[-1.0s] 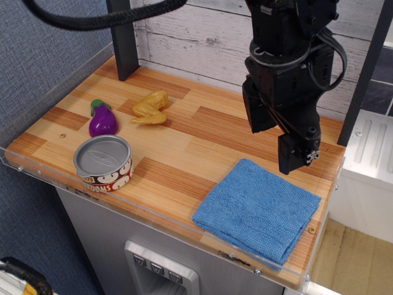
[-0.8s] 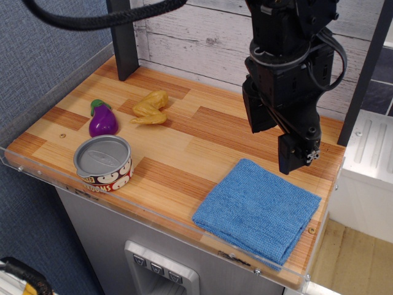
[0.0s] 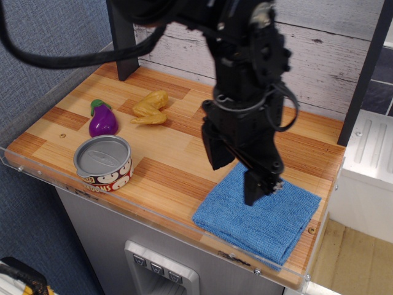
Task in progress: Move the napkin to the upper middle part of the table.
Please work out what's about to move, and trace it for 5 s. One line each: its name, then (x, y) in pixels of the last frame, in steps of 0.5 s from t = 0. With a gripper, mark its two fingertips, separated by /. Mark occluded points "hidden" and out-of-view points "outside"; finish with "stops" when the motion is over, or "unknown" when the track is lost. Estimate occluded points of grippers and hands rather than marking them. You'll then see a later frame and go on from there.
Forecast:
blue folded napkin: (257, 211) (257, 211) (257, 211) (263, 195) (263, 170) (249, 148) (248, 133) (248, 131) (239, 135) (239, 141) (239, 142)
black robot gripper: (217, 168)/(249, 203) (229, 197)/(247, 215) (247, 216)/(254, 221) (253, 199)/(260, 205) (254, 175)/(261, 181) (240, 154)/(247, 158) (239, 138)/(246, 143) (239, 136)/(247, 141) (225, 135)/(236, 144) (211, 114)/(241, 135) (205, 93)/(240, 117)

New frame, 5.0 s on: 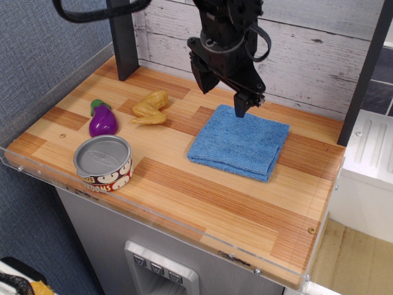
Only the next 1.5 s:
black robot gripper: (205, 93)/(240, 117) (183, 109)/(221, 132) (143, 116)/(186, 136) (122, 107)/(167, 125)

